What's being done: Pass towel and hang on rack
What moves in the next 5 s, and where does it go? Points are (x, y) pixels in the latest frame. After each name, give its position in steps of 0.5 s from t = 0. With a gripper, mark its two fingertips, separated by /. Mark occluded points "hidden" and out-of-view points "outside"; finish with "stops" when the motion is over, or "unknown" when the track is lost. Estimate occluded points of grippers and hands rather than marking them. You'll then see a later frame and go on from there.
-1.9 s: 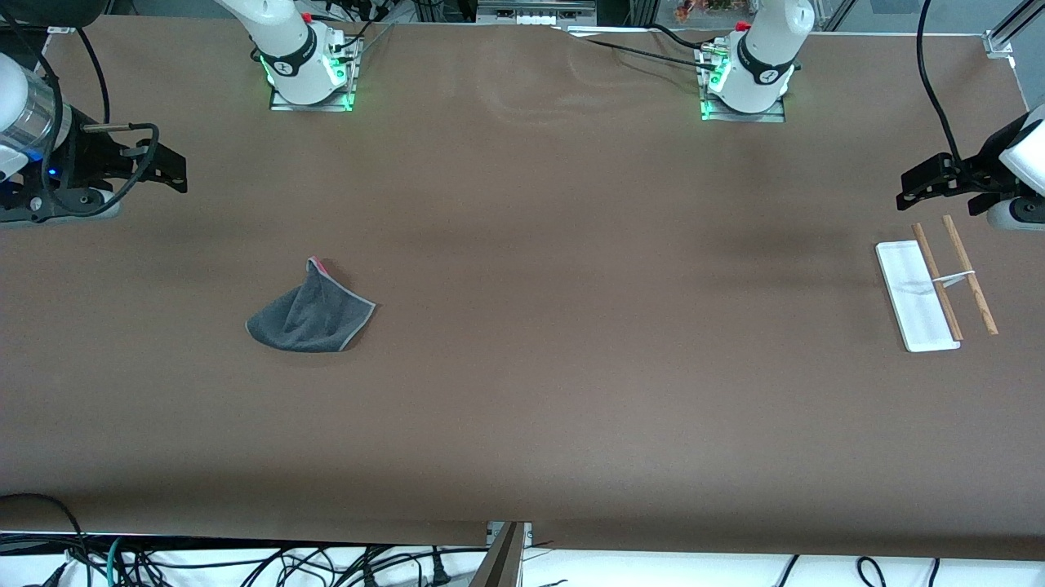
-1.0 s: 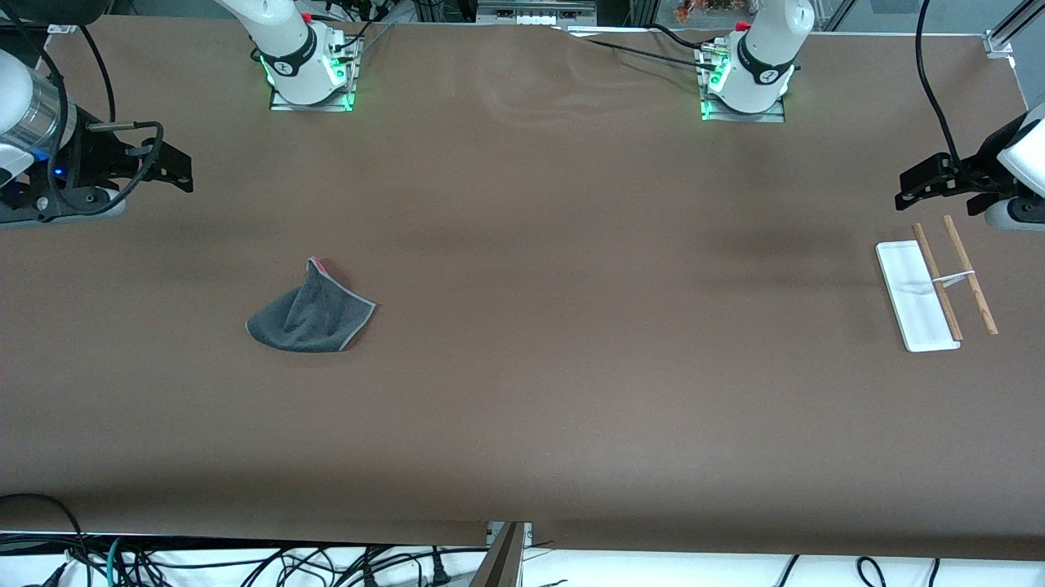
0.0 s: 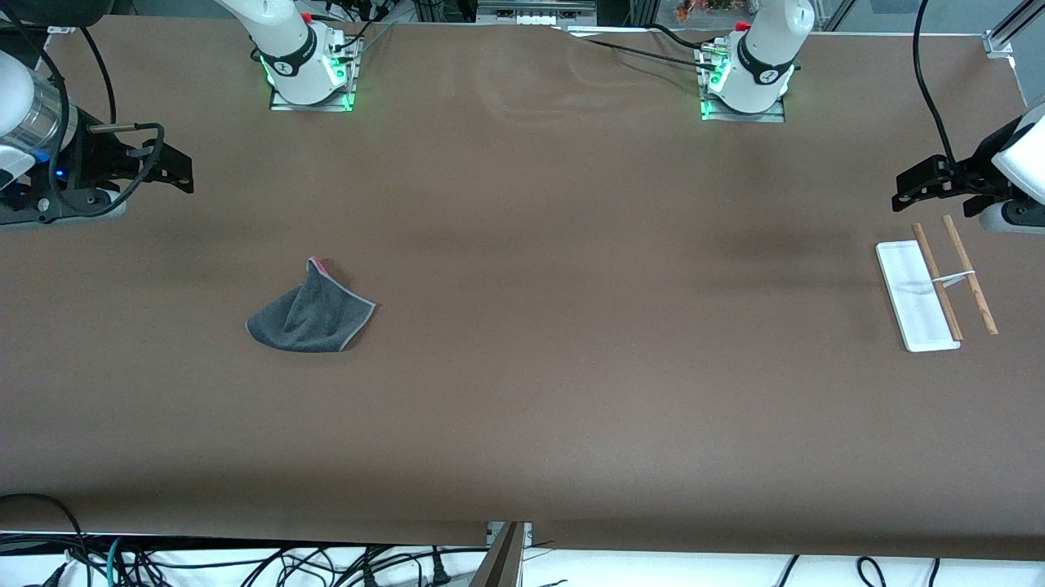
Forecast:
grey and pink towel: (312, 315) (312, 315) (312, 315) (312, 315) (312, 315) (312, 315) (312, 315) (313, 315) (322, 317) (346, 325) (426, 319)
robot's right gripper: (121, 194)/(188, 187) (166, 213)/(229, 202) (253, 275)/(307, 262) (319, 311)/(366, 302) (333, 306)/(376, 298) (339, 304)/(380, 297) (345, 304)/(378, 298) (356, 304)/(364, 302) (359, 305)/(360, 305) (351, 306)/(352, 306) (411, 282)/(412, 282)

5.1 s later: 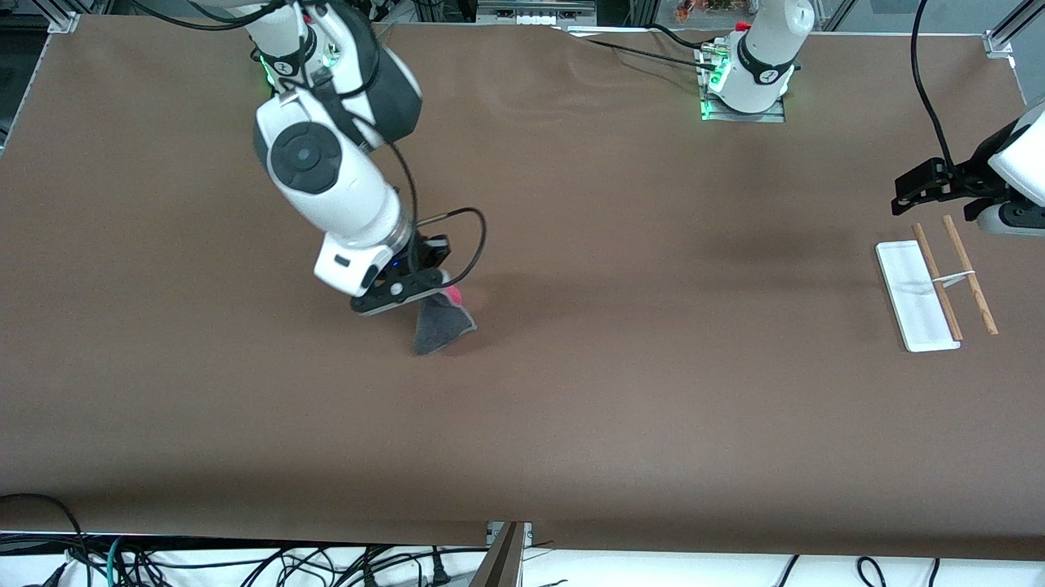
grey and pink towel: (439, 318) (511, 287) (576, 266) (594, 258) (599, 249) (604, 244) (609, 239) (613, 237) (616, 240) stops
robot's left gripper: (896, 208)/(963, 213) (891, 222)/(964, 228) (874, 218)/(949, 228) (832, 215)/(903, 229) (791, 263)/(847, 286) (731, 285)/(768, 321) (655, 279)/(680, 316) (662, 275)/(678, 318) (653, 268)/(662, 314) (640, 261)/(645, 307) (629, 266)/(632, 296)
robot's right gripper: (424, 276)/(425, 276) (503, 249)/(504, 249) (572, 229)/(573, 228) (599, 216)/(600, 216) (605, 210)/(606, 209) (614, 201)/(615, 201) (621, 193)/(622, 192) (621, 193)/(622, 192) (625, 198)/(626, 197) (626, 205)/(627, 204) (626, 209)/(627, 208)

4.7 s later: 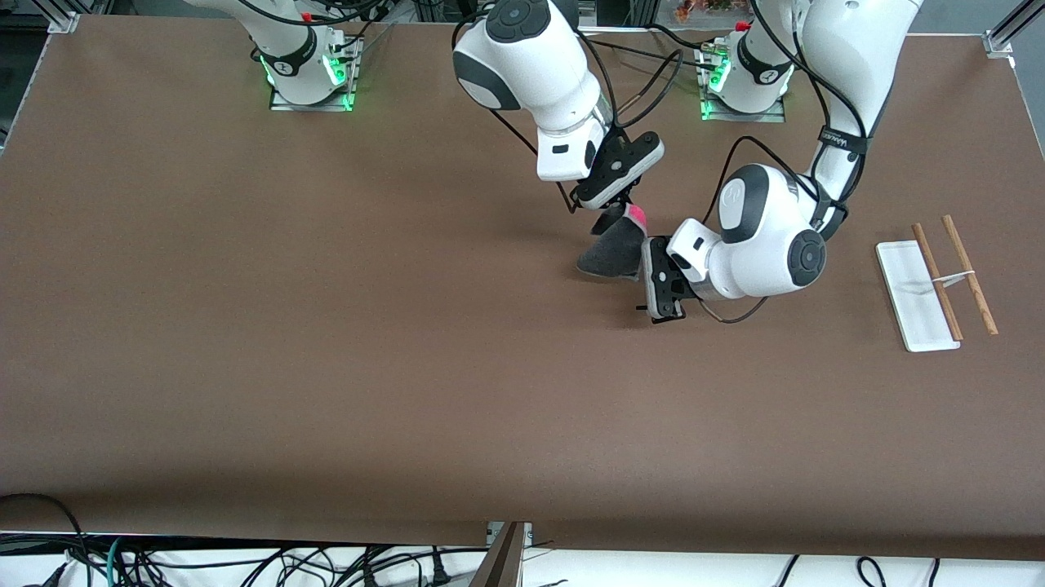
grey and pink towel: (616, 245) (618, 248) (621, 253) (630, 271) (667, 304) (784, 301) (883, 286) (897, 280) (911, 277) (934, 276) (939, 274)
robot's left gripper: (635, 260)/(640, 306) (626, 275)/(628, 291) (631, 287)/(631, 288) (653, 294)/(653, 295) (702, 287)/(702, 288) (828, 263)/(828, 264) (952, 243)/(953, 244) (959, 238)/(959, 239) (984, 240)/(985, 241) (1026, 247)/(1026, 248) (1025, 250)/(1026, 252)
robot's right gripper: (626, 208)/(627, 207) (627, 209)/(627, 208) (627, 209)/(628, 208) (618, 217)/(633, 205) (546, 260)/(592, 233) (408, 296)/(462, 281) (266, 298)/(327, 294) (107, 281)/(177, 264) (27, 218)/(100, 211) (52, 192)/(125, 193) (78, 184)/(147, 185)

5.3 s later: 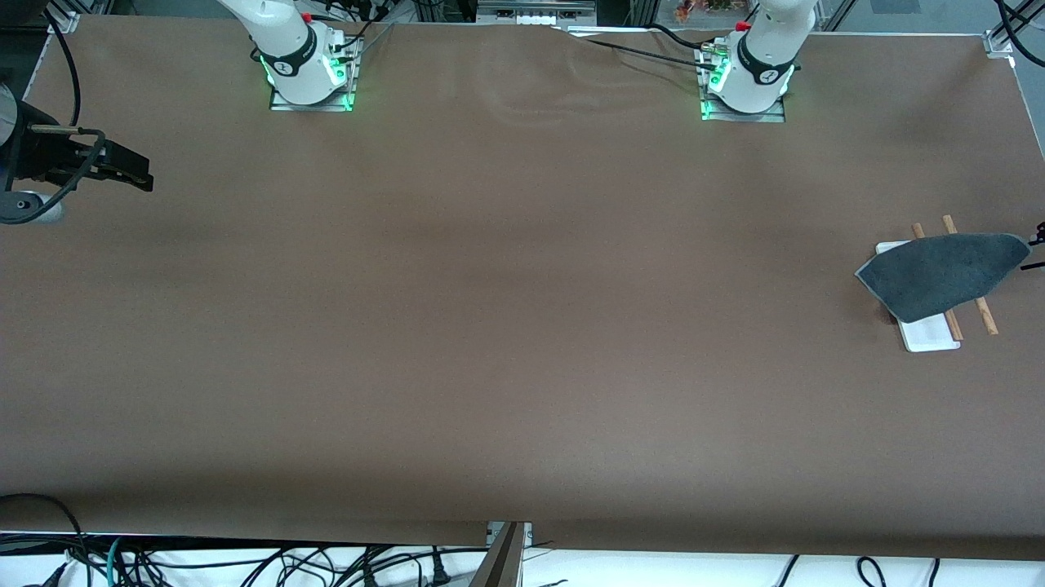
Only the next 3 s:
robot's left gripper: (1020, 250)/(1027, 267) outside outside (986, 272)/(1027, 322) (916, 233)/(969, 271) (866, 225)/(925, 244) (846, 219)/(905, 221)

